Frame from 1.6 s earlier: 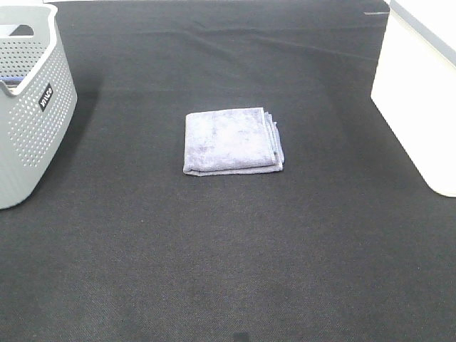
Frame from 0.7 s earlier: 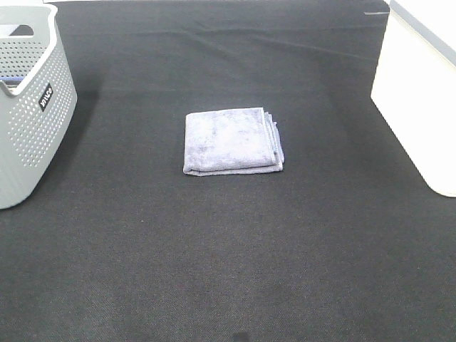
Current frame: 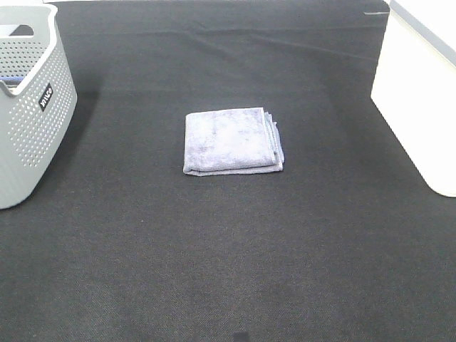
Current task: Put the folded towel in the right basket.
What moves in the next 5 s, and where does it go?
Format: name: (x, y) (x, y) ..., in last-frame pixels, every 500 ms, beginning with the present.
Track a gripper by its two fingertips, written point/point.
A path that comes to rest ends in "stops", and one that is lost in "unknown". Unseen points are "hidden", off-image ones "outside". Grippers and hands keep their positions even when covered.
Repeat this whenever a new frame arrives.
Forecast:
black gripper: outside outside outside outside outside outside outside outside outside (283, 68)/(325, 76) (267, 120)/(302, 128)

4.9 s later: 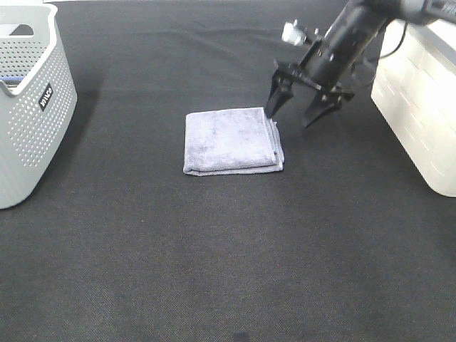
folded lavender towel: (232, 142) (232, 142) (232, 142) (238, 132) (278, 79) (333, 14) (408, 15) (450, 29) hidden hidden hidden
black gripper: (269, 117)/(306, 126) (262, 129)/(291, 133) (256, 141)/(277, 140) (257, 126)/(261, 127) (269, 73)/(273, 73) outside outside outside outside outside outside

